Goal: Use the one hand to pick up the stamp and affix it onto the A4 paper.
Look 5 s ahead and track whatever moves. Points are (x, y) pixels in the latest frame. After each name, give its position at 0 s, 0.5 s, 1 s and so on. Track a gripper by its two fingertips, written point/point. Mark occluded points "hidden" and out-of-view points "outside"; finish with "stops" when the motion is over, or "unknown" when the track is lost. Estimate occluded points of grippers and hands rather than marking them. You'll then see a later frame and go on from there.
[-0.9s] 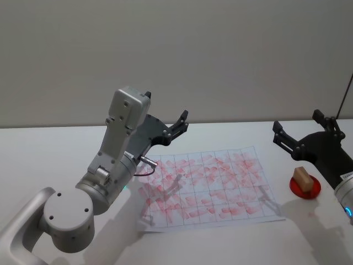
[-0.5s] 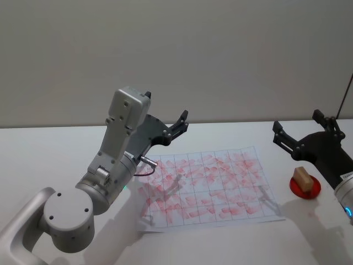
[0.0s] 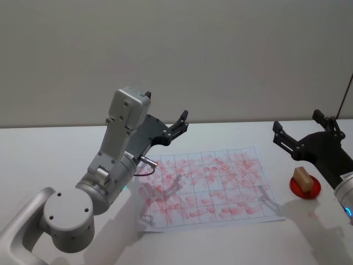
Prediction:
wooden stamp: (303, 179) (303, 179) (303, 179) (303, 179) (303, 179) (303, 179) (303, 179) (301, 180) (296, 178) (278, 166) (250, 163)
robot's right gripper: (275, 127)/(313, 115) (286, 135)/(323, 124) (315, 165)/outside (316, 177)/(352, 170) (302, 180)/(336, 172) (287, 181)/(318, 171) (283, 180)/(309, 171) (288, 177)/(300, 173) (290, 176)/(297, 174) (274, 162)/(281, 159) (242, 158)/(248, 154)

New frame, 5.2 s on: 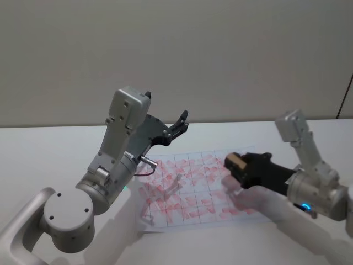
wooden stamp: (236, 165) (211, 185) (211, 188) (225, 182) (260, 166) (294, 166) (304, 171) (314, 176) (311, 177) stops
gridded A4 paper with red marks: (202, 188) (202, 188) (203, 190) (212, 186) (218, 183) stops
robot's right gripper: (227, 163)/(232, 158) (203, 185)/(208, 181) (201, 194)/(206, 189) (215, 183)/(220, 178) (252, 163)/(257, 159) (288, 163)/(295, 159) (304, 172)/(311, 168) (306, 174)/(312, 170) (300, 173)/(311, 168) (292, 176)/(316, 164) (290, 177)/(318, 163)

